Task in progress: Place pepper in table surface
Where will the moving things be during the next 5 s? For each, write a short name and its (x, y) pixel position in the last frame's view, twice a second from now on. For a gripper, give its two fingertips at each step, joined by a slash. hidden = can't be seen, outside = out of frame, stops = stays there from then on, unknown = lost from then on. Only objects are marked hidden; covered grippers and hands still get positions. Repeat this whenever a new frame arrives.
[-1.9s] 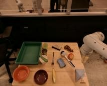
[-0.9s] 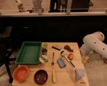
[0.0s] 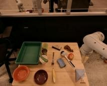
robot's right gripper: (83, 62)/(80, 50) (83, 62)/(80, 50) (79, 61)/(77, 49) (69, 58)/(72, 47) (70, 58)/(72, 48) (65, 57)/(69, 47) (56, 55)/(61, 46) (49, 58)/(55, 49) (46, 59)/(53, 50) (46, 59)/(52, 50) (39, 61)/(45, 51)

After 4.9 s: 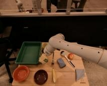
green pepper: (44, 58) (44, 58) (44, 58) (43, 58) (43, 58) (42, 57) (44, 58) (47, 58) (51, 60) (54, 61) (54, 62)
robot's right gripper: (40, 61)/(46, 51) (38, 62)/(45, 53) (39, 64)/(46, 55) (40, 64)/(47, 56) (42, 62)/(44, 59) (43, 59)/(43, 59) (45, 59)/(45, 58) (49, 59)/(49, 59) (53, 61)/(54, 61) (57, 63)/(57, 63) (57, 63)/(57, 63)

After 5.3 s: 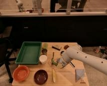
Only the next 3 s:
green pepper: (55, 63) (57, 66) (59, 70) (61, 72) (62, 72) stops
robot's right gripper: (58, 65)/(58, 65) (60, 69)/(60, 68) (62, 72)/(63, 71) (64, 74)/(64, 73) (64, 75)/(65, 74) (64, 76)/(65, 73) (62, 80)/(67, 70)

